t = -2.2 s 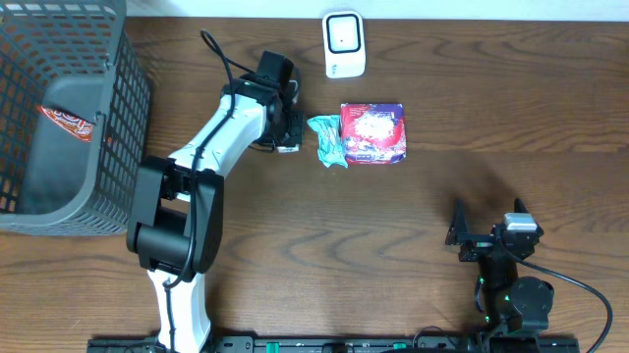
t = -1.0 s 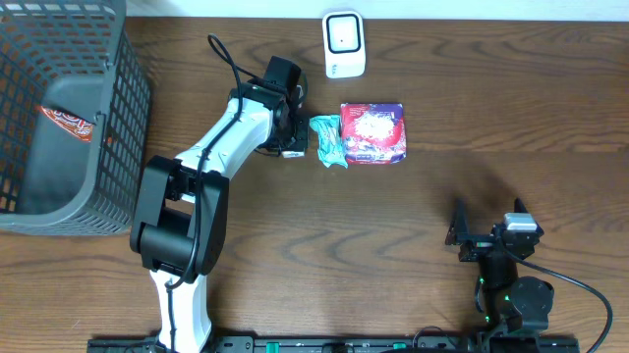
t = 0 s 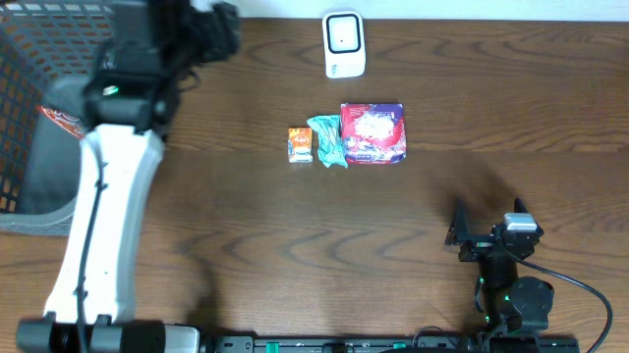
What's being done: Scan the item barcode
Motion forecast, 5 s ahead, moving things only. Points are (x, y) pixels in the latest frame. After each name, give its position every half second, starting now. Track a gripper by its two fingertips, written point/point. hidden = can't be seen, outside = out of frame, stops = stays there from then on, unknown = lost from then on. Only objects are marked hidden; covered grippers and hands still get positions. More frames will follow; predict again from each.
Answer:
red snack bar: (75, 125) (75, 125) (75, 125) (75, 125) (75, 125) (75, 125) (75, 125) (75, 127) (74, 124) (52, 72) (191, 44)
robot's left gripper: (198, 16)/(233, 11) (45, 33)/(81, 13) (8, 83)/(43, 57) (28, 112)/(67, 86) outside/(43, 97) (22, 133)/(62, 102) (57, 130)/(95, 103) (71, 141)/(87, 128) (78, 130)/(79, 129) (29, 57)/(30, 56) (191, 29)/(192, 29)

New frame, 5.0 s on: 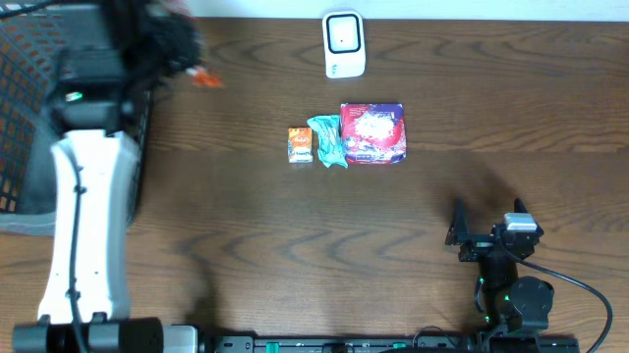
red snack bar: (191, 44) (263, 104) (272, 127) (274, 133) (276, 139) stops
robot's left gripper: (191, 29)/(192, 29) (267, 104)/(269, 104) (274, 134)/(276, 134) (267, 134)/(282, 134) (220, 90)/(267, 88) (211, 134)/(262, 131) (200, 147)/(251, 142) stops

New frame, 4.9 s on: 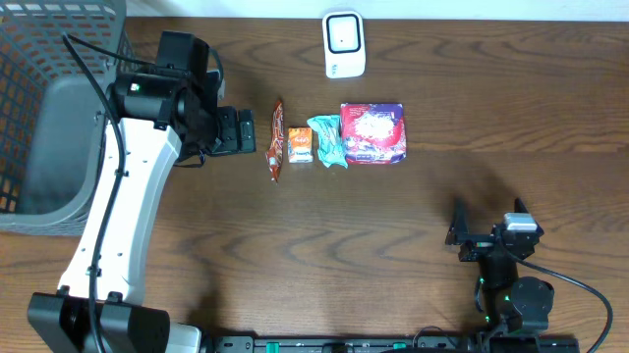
robot's right gripper: (458, 200)/(512, 200) (421, 215)/(465, 196) (415, 220)/(450, 202) (416, 220)/(450, 202) (424, 216)/(460, 193) (441, 181)/(490, 159) (418, 143)/(462, 135) (391, 137)/(430, 131) (386, 122)/(423, 124) (393, 120)/(431, 124) (389, 128)/(426, 133)

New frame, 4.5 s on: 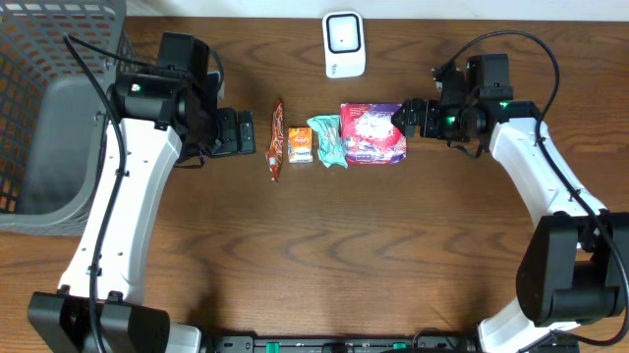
red and purple pack: (374, 133) (374, 133) (374, 133) (374, 133) (374, 133) (374, 133) (374, 135) (374, 138) (435, 122) (468, 142) (466, 150)
robot's right gripper: (393, 120)/(431, 124) (389, 128)/(426, 133) (391, 129)/(428, 134) (391, 129)/(420, 134) (385, 135)/(402, 138) (384, 136)/(401, 139) (384, 139)/(398, 141) (394, 142)/(394, 142) (465, 127)/(466, 127) (505, 145)/(507, 145) (431, 154)/(459, 144)

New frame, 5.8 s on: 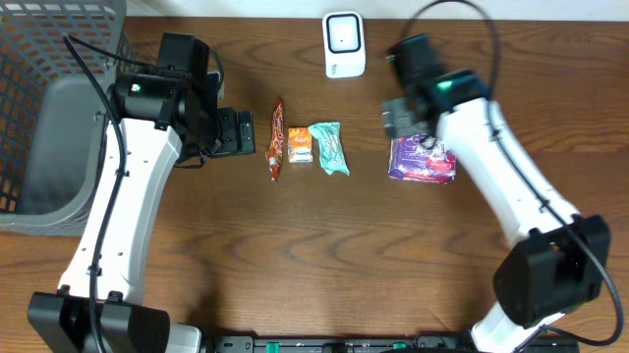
red and purple pack: (424, 151) (424, 151) (419, 151) (404, 147) (395, 144) (395, 144) (400, 143) (425, 143) (463, 150) (456, 153) (419, 150)
robot's right gripper: (403, 122)/(454, 115) (460, 132)/(496, 141) (421, 153)/(444, 159) (400, 145)/(424, 149) (410, 143)/(438, 153) (413, 143)/(440, 154) (414, 151)/(414, 151) (458, 134)/(458, 134) (506, 143)/(506, 143) (441, 148)/(460, 144) (367, 122)/(408, 115)

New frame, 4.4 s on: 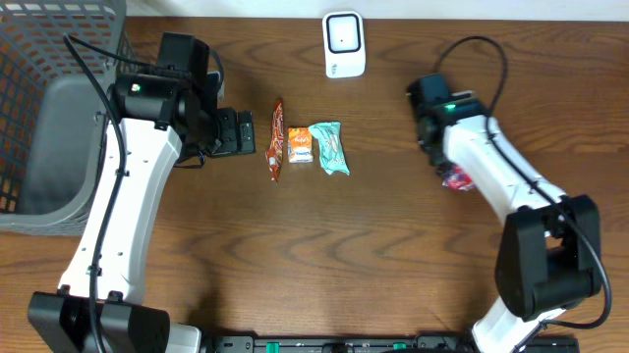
red and purple pack: (464, 154) (427, 150) (412, 149) (412, 149) (412, 149) (408, 149) (395, 127) (372, 58) (355, 37) (377, 38) (484, 61)
robot's right gripper: (468, 151)/(476, 150) (369, 130)/(407, 123) (416, 118)/(465, 123) (440, 132)/(482, 147) (421, 142)/(451, 156) (418, 148)/(439, 158) (407, 153)/(407, 153) (383, 66)/(383, 66) (368, 53)/(368, 53) (368, 41)/(368, 41) (521, 86)/(521, 86)

